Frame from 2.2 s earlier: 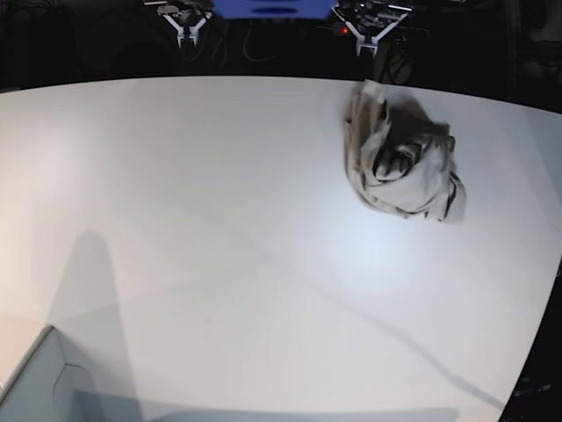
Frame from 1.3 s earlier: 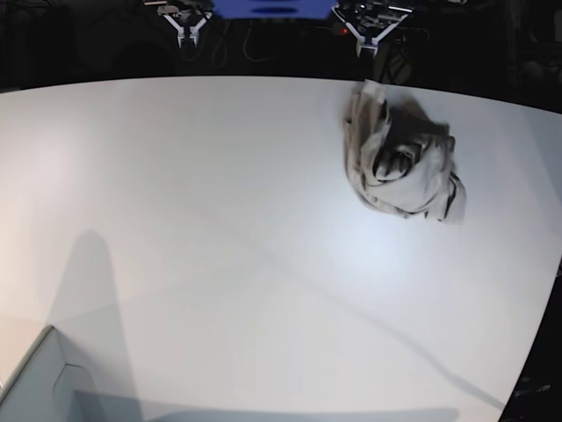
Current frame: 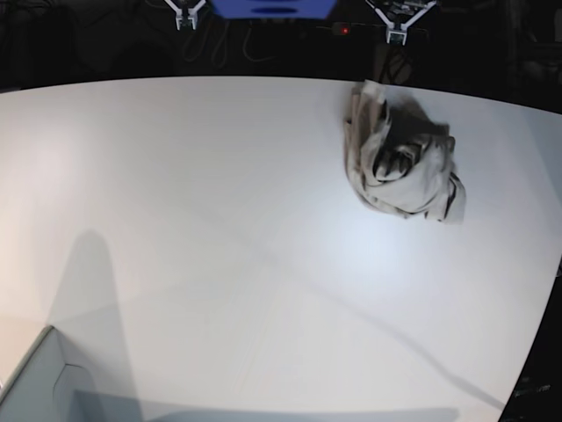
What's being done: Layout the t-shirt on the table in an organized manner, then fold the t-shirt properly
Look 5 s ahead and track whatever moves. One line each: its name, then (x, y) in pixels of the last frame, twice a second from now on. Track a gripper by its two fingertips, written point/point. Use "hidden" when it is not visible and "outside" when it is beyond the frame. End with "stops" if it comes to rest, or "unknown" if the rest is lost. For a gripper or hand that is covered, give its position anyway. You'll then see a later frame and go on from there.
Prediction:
beige t-shirt: (402, 160) (402, 160) (402, 160) (402, 160) (402, 160) (401, 160) (388, 165) (370, 170) (363, 171) (363, 171) (370, 184)
robot's left gripper: (392, 1)/(392, 1) outside outside (483, 78)/(483, 78) (496, 126)/(495, 126) (495, 162)/(467, 175) (438, 150)/(432, 151) (423, 155)/(422, 155) (451, 159)/(416, 172) (452, 168)/(431, 179) (449, 210)/(448, 210)
robot's right gripper: outside outside (174, 7)/(173, 7) (138, 41)/(136, 41) (163, 95)/(162, 96) (160, 110)/(159, 110) (167, 109)/(166, 109) (153, 109)/(152, 110) (153, 109)/(152, 109) (153, 104)/(152, 104) (150, 106)/(148, 107)

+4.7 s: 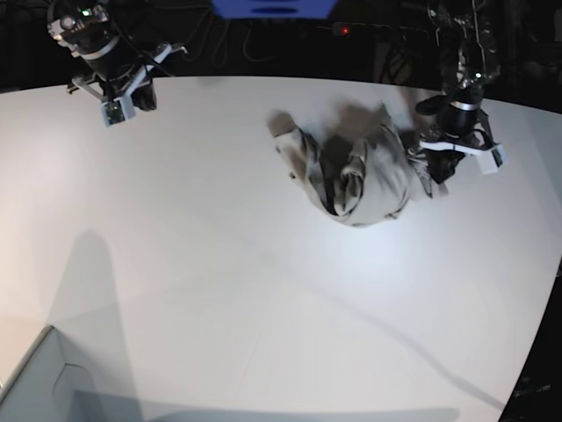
beige t-shirt: (363, 171) (375, 192) (360, 253) (351, 245) (350, 240) (350, 241) (341, 272) (335, 318) (423, 343) (387, 330) (291, 288)
robot's left gripper: (440, 175)/(439, 176) (444, 256)/(443, 257) (441, 407)/(440, 407) outside (405, 327)/(375, 342) (349, 309)/(322, 326) (329, 416)/(327, 417) outside outside outside (227, 354)/(186, 351)
robot's right gripper: (153, 104)/(152, 104) (148, 109)/(146, 109) (110, 126)/(108, 126) (108, 130)/(107, 130) (114, 139)/(113, 139) (115, 126)/(114, 127) (113, 127)/(112, 127) (104, 127)/(103, 127) (102, 116)/(101, 116) (101, 127)/(100, 127) (100, 141)/(99, 142)

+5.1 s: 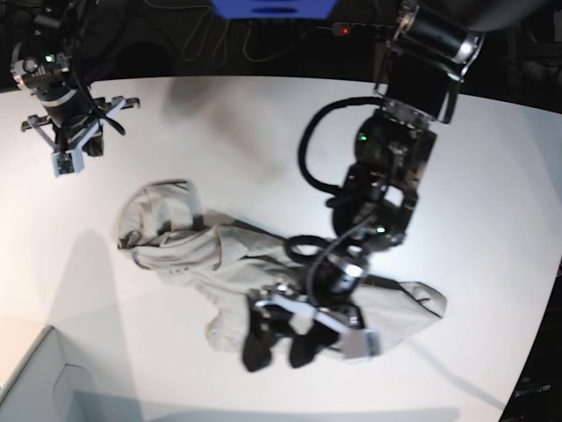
beige t-shirt: (272, 280) (272, 280) (272, 280) (272, 280) (272, 280) (272, 279) (256, 269) (261, 264) (275, 257) (289, 263) (274, 261)
robot's left gripper: (289, 361)/(249, 362) (471, 255)/(445, 273) (481, 230)/(457, 249) (479, 223)/(454, 242) (479, 227)/(454, 245) (480, 234)/(455, 253) (438, 265)/(415, 286) (413, 276)/(412, 276) (477, 362)/(477, 362) (455, 357)/(455, 358) (471, 331)/(447, 350)
robot's right gripper: (100, 151)/(98, 151) (188, 197)/(187, 198) (219, 212)/(217, 212) (226, 233)/(225, 234) (237, 236)/(215, 244) (229, 226)/(228, 226) (183, 199)/(181, 200) (178, 195)/(177, 196) (109, 254)/(107, 254) (108, 260)/(106, 260) (87, 255)/(85, 255)

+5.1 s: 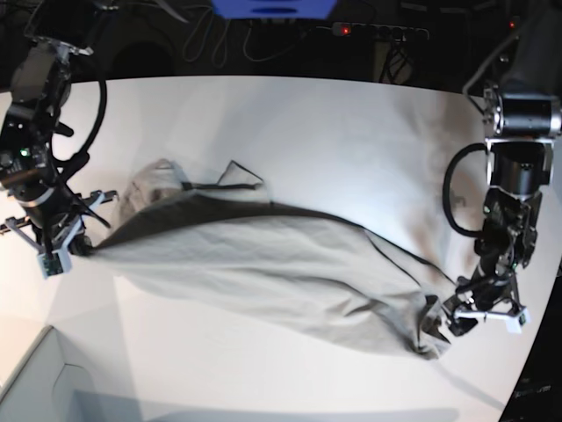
beige t-shirt: (272, 260) (272, 258) (272, 255) (280, 246) (288, 232) (276, 234) (287, 234) (294, 234) stops
robot's left gripper: (478, 315)/(455, 335) (463, 257)/(441, 276) (437, 268)/(415, 288) (433, 266)/(433, 267) (506, 232)/(505, 233) (506, 238)/(506, 239) (507, 237)/(506, 238) (500, 237)/(499, 238) (498, 229)/(497, 230) stops
robot's right gripper: (83, 250)/(81, 251) (86, 229)/(85, 230) (85, 209)/(83, 210) (67, 219)/(65, 219) (70, 215)/(69, 215) (101, 272)/(87, 277) (168, 191)/(141, 201) (221, 148)/(197, 155) (248, 139)/(225, 149) (260, 150)/(238, 159) (239, 153)/(238, 154)

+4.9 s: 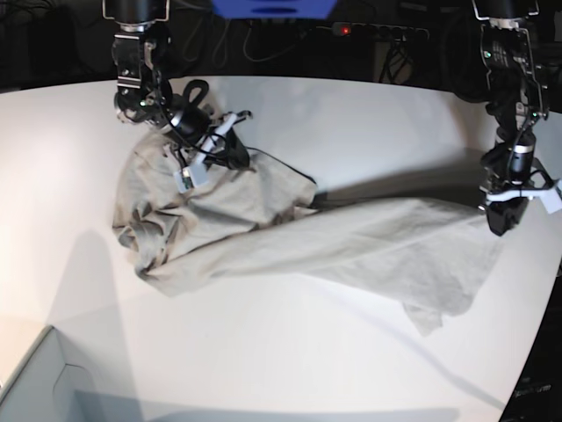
beige t-shirt: (294, 234) (303, 234) (285, 243) (277, 282) (256, 304) (234, 282) (234, 282) (233, 281) (232, 280) stops
robot's left gripper: (500, 230)/(499, 230) (500, 233)/(499, 234) (514, 290)/(513, 291) (487, 406)/(486, 407) outside (442, 343)/(409, 368) (456, 277)/(430, 307) (434, 278)/(403, 304) (435, 264)/(404, 289) (410, 266)/(378, 292) (365, 268)/(328, 287)
robot's right gripper: (242, 153)/(239, 154) (206, 174)/(204, 175) (138, 243)/(136, 244) (112, 380)/(109, 381) outside (95, 348)/(71, 348) (149, 202)/(118, 209) (192, 151)/(163, 162) (155, 153)/(153, 154) (137, 163)/(134, 165) (122, 159)/(119, 160)

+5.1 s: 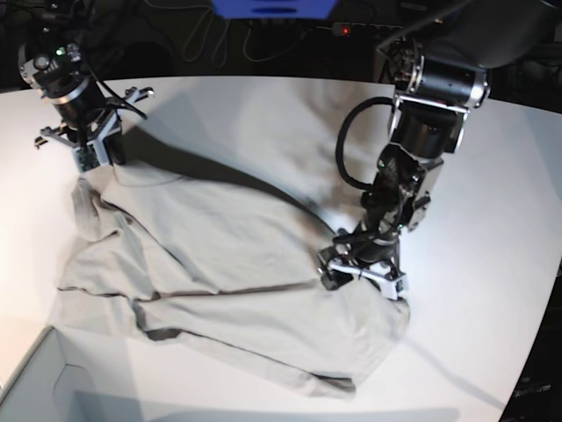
beige t-shirt: (228, 277) (248, 285) (253, 277) (259, 269) (262, 265) (262, 265) (262, 264) (262, 264) (264, 263) (274, 259) (284, 255)
robot's left gripper: (359, 269)/(331, 283) (386, 275)/(385, 276) (445, 287)/(443, 288) (428, 337)/(401, 347) (443, 266)/(421, 280) (418, 276)/(396, 290) (423, 287)/(401, 301) (407, 275)/(399, 280) (401, 323)/(400, 323) (493, 303)/(492, 304) (523, 187)/(522, 188)
robot's right gripper: (122, 160)/(119, 161) (88, 196)/(85, 197) (94, 236)/(91, 237) (89, 271)/(86, 272) (93, 266)/(90, 267) (95, 253)/(92, 254) (94, 252)/(92, 253) (94, 252)/(91, 253) (93, 248)/(91, 249) (75, 221)/(72, 222) (80, 172)/(77, 173)

